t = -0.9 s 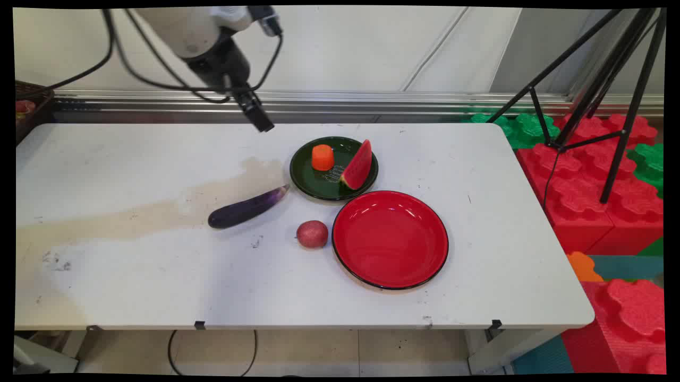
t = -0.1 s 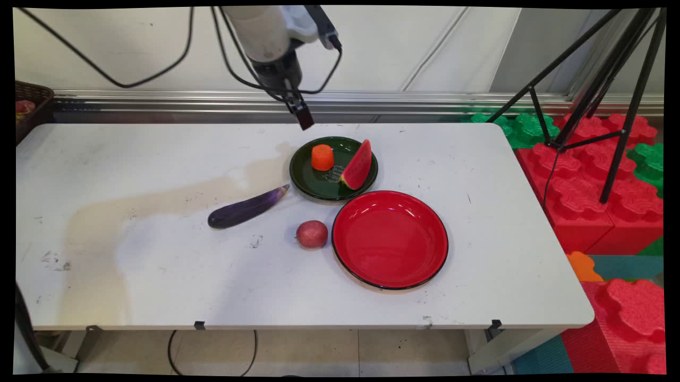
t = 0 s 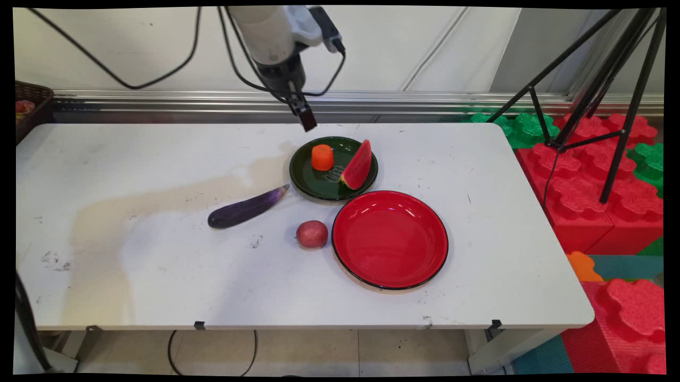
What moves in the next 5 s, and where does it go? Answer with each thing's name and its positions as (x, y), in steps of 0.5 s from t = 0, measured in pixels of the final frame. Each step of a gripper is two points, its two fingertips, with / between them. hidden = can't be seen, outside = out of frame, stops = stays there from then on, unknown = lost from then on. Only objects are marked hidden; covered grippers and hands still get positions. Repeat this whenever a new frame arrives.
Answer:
orange carrot chunk: (323, 158) (323, 158) (323, 158) (324, 157) (326, 156) (331, 129) (340, 104) (355, 96) (367, 107) (368, 138) (363, 172)
black robot gripper: (311, 129)/(306, 120) (320, 144)/(315, 133) (326, 160)/(321, 147) (329, 161)/(322, 150) (332, 162)/(324, 152) (337, 135)/(329, 127) (346, 112)/(338, 103) (362, 107)/(354, 95) (377, 117)/(364, 106) (382, 146)/(363, 136) (380, 180)/(358, 170)

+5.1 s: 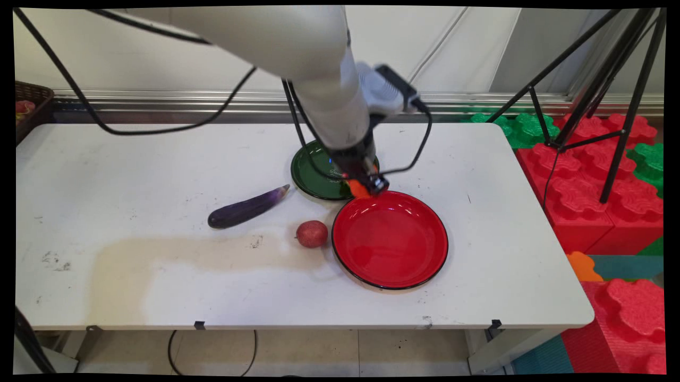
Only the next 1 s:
orange carrot chunk: (361, 181) (356, 220) (356, 237)
black robot gripper: (379, 189)/(356, 179) (372, 227)/(351, 218) (370, 244)/(350, 235)

